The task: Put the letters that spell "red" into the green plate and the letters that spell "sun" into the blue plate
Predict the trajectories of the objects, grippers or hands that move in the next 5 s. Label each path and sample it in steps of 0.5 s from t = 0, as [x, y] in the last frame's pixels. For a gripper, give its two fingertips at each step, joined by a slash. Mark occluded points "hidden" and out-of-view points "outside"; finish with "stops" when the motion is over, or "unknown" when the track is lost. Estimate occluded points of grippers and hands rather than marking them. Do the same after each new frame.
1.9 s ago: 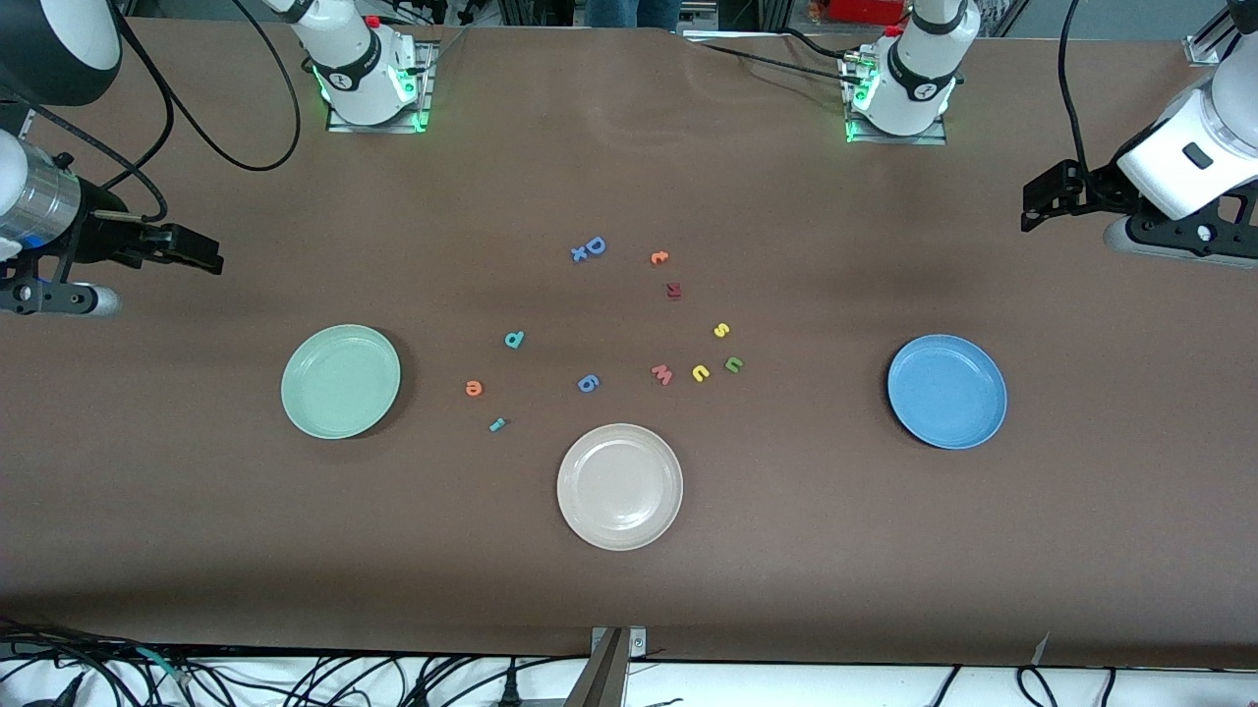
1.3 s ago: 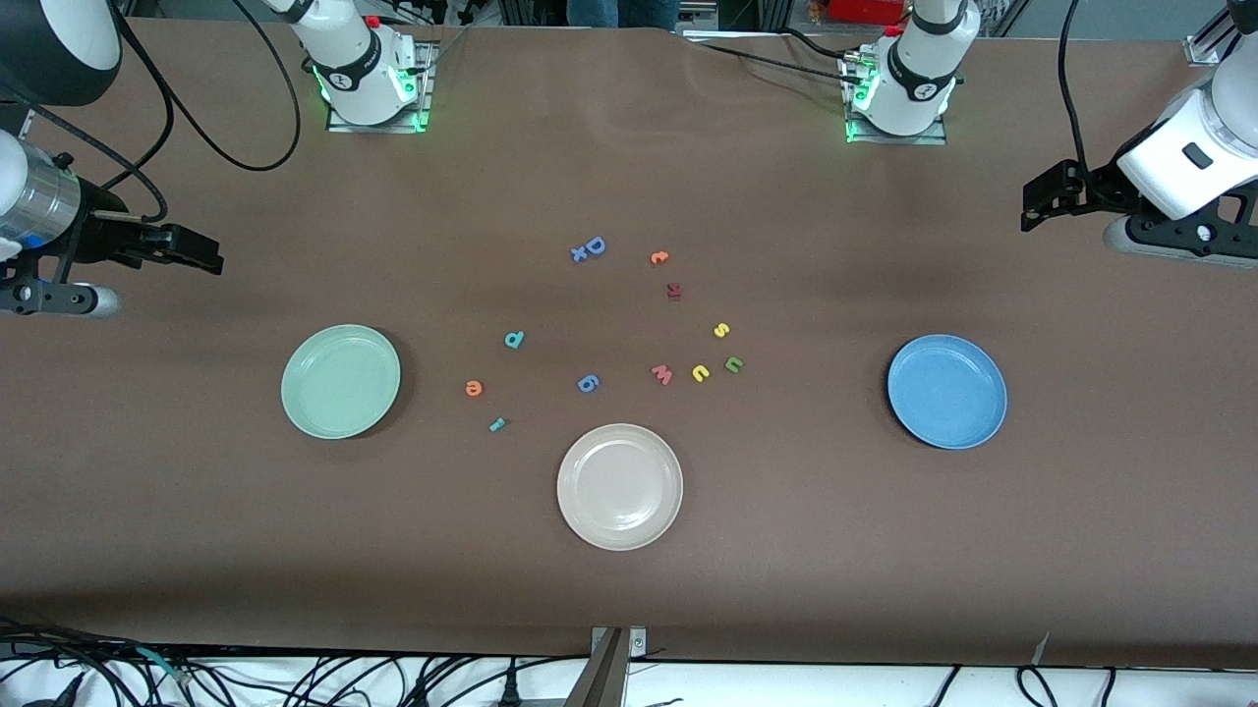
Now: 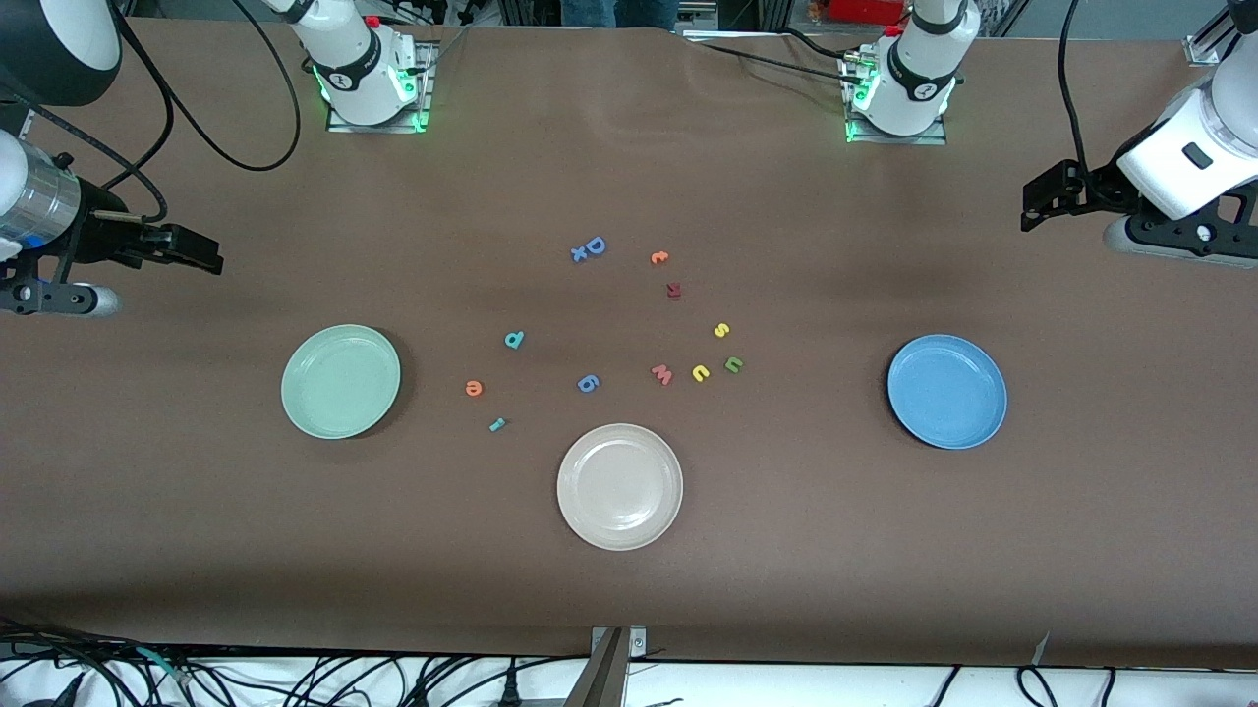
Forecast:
robot's left gripper: [1025, 223]/[1104, 234] [1025, 223]/[1104, 234] [1025, 223]/[1104, 234] [1021, 223]/[1100, 234] [1021, 223]/[1100, 234] [1021, 222]/[1100, 234] [1021, 222]/[1100, 233] [1021, 221]/[1100, 233] [1023, 221]/[1102, 233] [993, 219]/[1069, 234] [873, 260]/[940, 285]

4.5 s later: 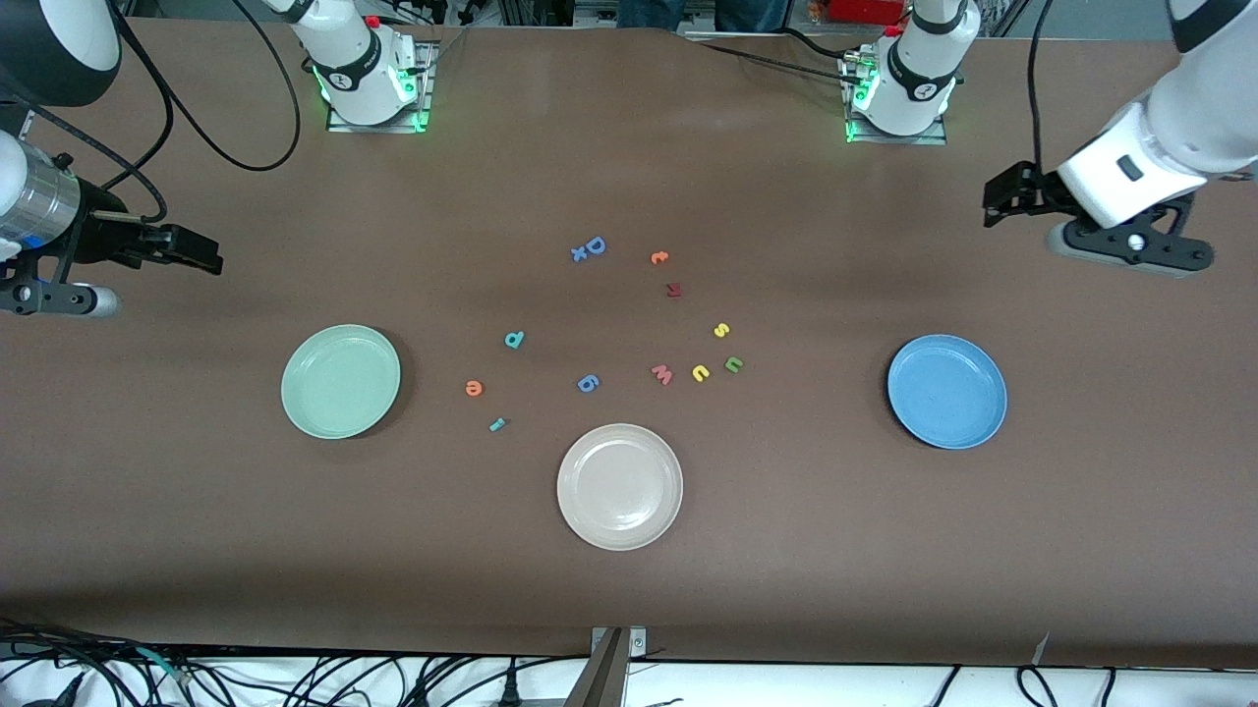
robot's left gripper: [990, 219]/[1066, 234] [866, 264]/[932, 289] [770, 311]/[828, 335] [717, 342]/[771, 363] [705, 344]/[755, 363] [705, 346]/[752, 363] [709, 353]/[747, 366] [716, 357]/[747, 366] [725, 362]/[739, 367] [765, 374]/[780, 380] [864, 389]/[879, 396]
robot's right gripper: [144, 262]/[217, 267] [144, 262]/[217, 268] [149, 265]/[221, 270] [158, 267]/[230, 272] [166, 271]/[237, 276] [198, 278]/[268, 280] [230, 305]/[298, 310] [291, 336]/[355, 344] [348, 363]/[408, 373] [408, 390]/[464, 396] [438, 403]/[490, 410]

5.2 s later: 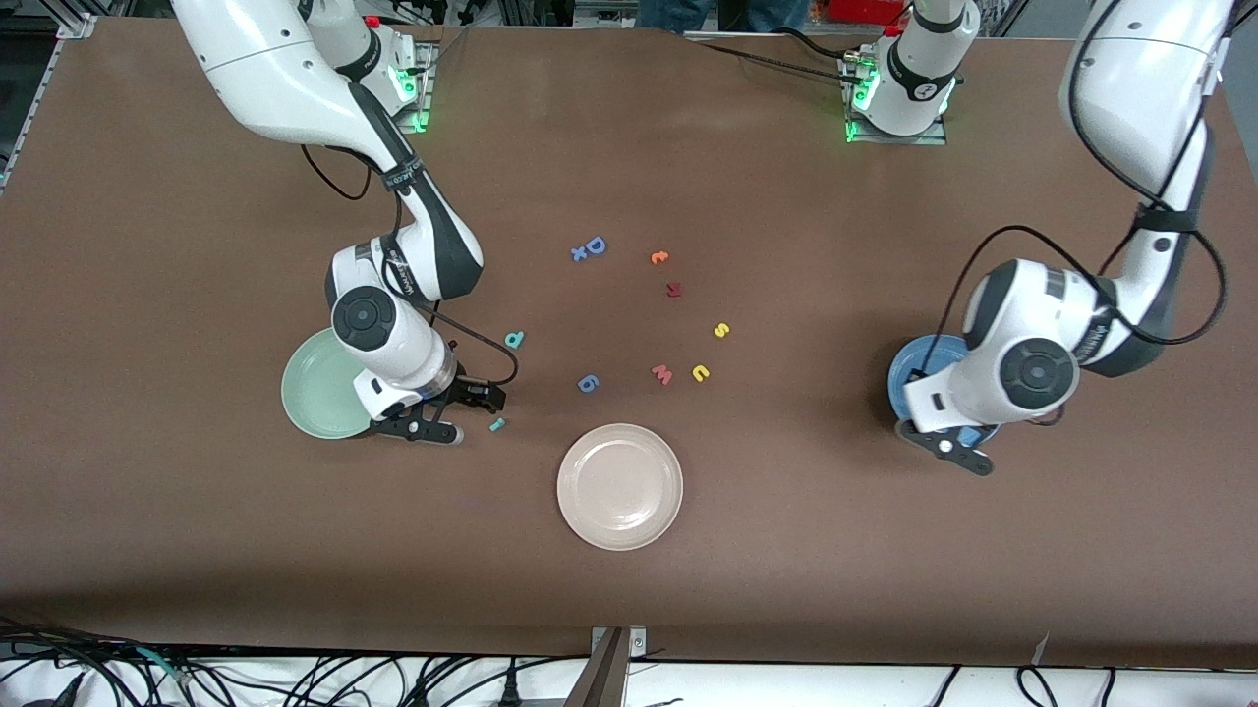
yellow letter n: [700, 373] [700, 373] [700, 373] [700, 373] [700, 373] hidden [700, 373] [700, 373] [702, 377] [708, 384] [778, 399]
robot's left gripper: [927, 399]/[943, 407] [943, 387]/[965, 397] [901, 375]/[951, 402] [809, 351]/[861, 379] [718, 352]/[767, 379] [680, 347]/[724, 376] [681, 347]/[722, 376] [684, 354]/[721, 381] [690, 360]/[714, 377] [704, 377]/[716, 386] [772, 388]/[786, 396]
robot's right gripper: [441, 400]/[492, 408] [448, 385]/[497, 391] [446, 383]/[495, 389] [449, 383]/[492, 388] [454, 385]/[485, 389] [458, 387]/[481, 390] [460, 388]/[476, 390] [461, 389]/[476, 391] [438, 392]/[454, 395] [365, 395]/[382, 397] [329, 393]/[347, 393]

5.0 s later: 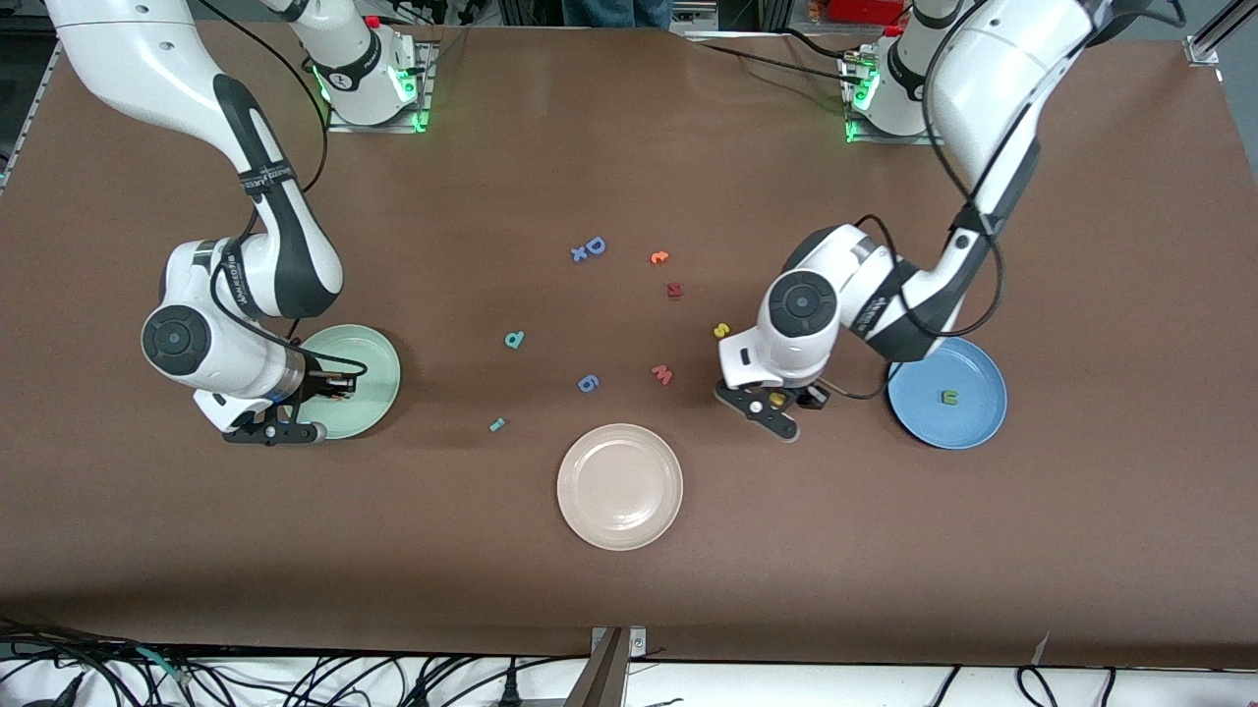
yellow letter n: [778, 399] hidden hidden [918, 369] stops
robot's left gripper: [771, 388]/[785, 396] [886, 392]/[900, 402] [934, 377]/[947, 387] [924, 366]/[947, 384] [864, 347]/[909, 382] [788, 326]/[836, 353] [718, 321]/[767, 333] [701, 325]/[750, 329] [705, 325]/[738, 327] [707, 325]/[739, 326] [713, 325]/[728, 325]
robot's right gripper: [329, 393]/[347, 393] [314, 391]/[361, 391] [354, 382]/[407, 390] [417, 370]/[466, 388] [461, 353]/[504, 374] [488, 338]/[530, 359] [489, 326]/[528, 345] [497, 330]/[523, 342] [504, 334]/[516, 340] [499, 334]/[512, 340] [458, 346]/[472, 352]

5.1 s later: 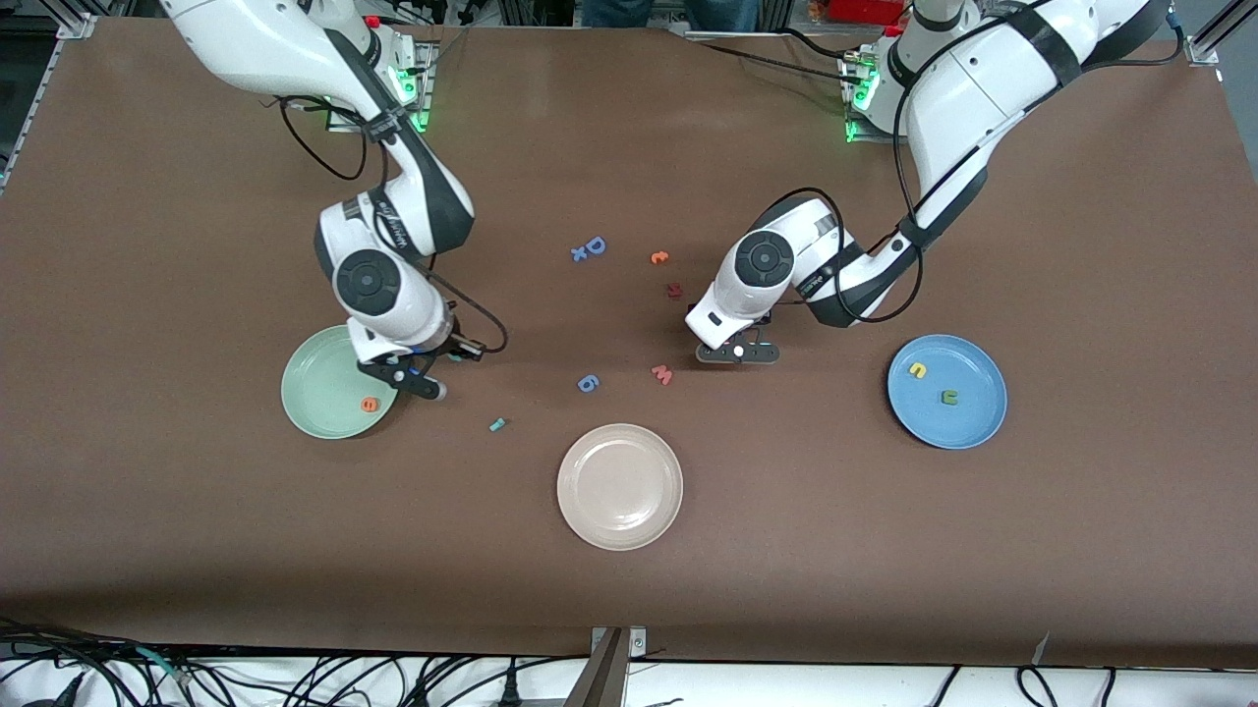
robot's left gripper: [713, 325]/[728, 325] [737, 340]/[752, 341] [832, 370]/[847, 374] [924, 381]/[939, 387] [963, 364]/[976, 373] [943, 354]/[983, 381] [943, 344]/[993, 375] [933, 292]/[999, 323] [939, 267]/[1011, 299] [978, 290]/[1050, 308] [1011, 296]/[1091, 306]
robot's right gripper: [449, 347]/[463, 353] [371, 360]/[386, 364] [334, 366]/[355, 369] [336, 364]/[390, 374] [391, 377]/[441, 396] [447, 393]/[492, 417] [467, 399]/[510, 424] [467, 406]/[505, 428] [477, 404]/[509, 424] [489, 413]/[501, 421] [493, 416]/[498, 418]

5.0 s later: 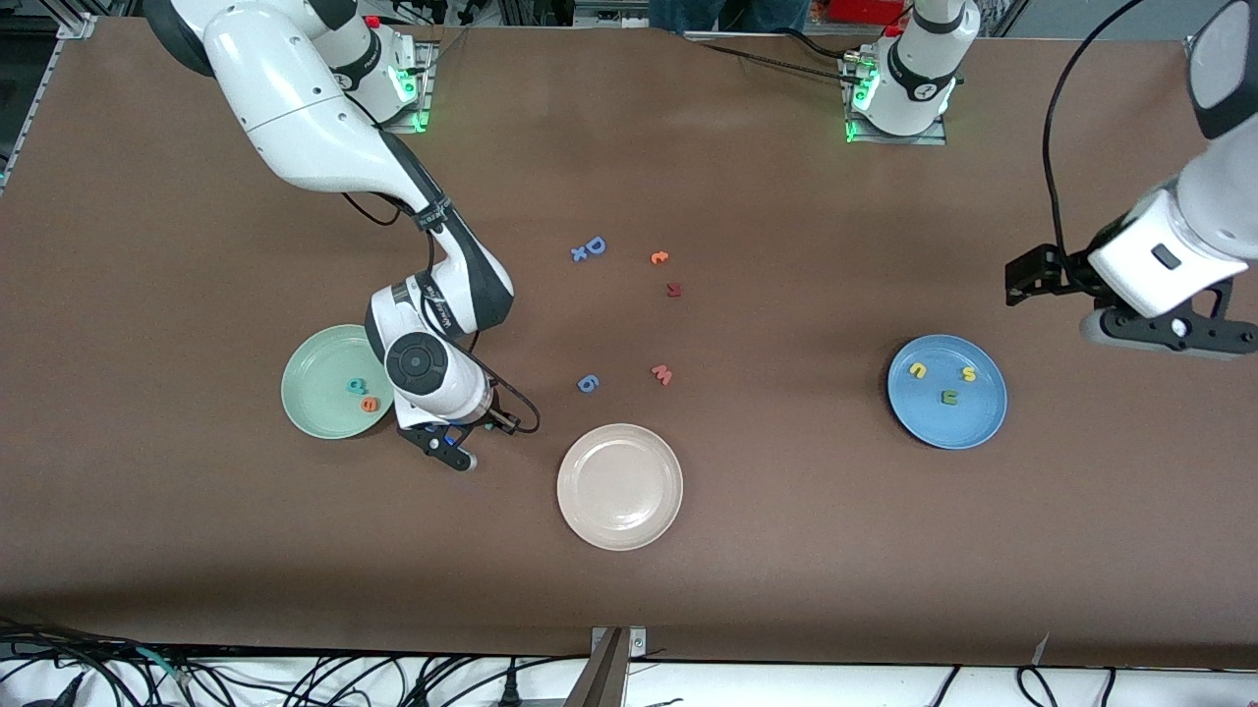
robot's left gripper: [1011, 297]/[1091, 307] [998, 244]/[1075, 253] [1008, 244]/[1086, 255] [1009, 248]/[1086, 259] [1011, 248]/[1088, 259] [1007, 248]/[1084, 259] [1006, 248]/[1083, 259] [1005, 248]/[1082, 259] [994, 245]/[1072, 258] stops
robot's right gripper: [493, 416]/[498, 418] [476, 411]/[481, 414] [399, 405]/[405, 408] [328, 381]/[335, 382] [305, 375]/[348, 384] [317, 372]/[372, 381] [298, 344]/[357, 356] [232, 310]/[296, 324] [190, 281]/[258, 294] [144, 260]/[215, 272] [112, 252]/[187, 259]

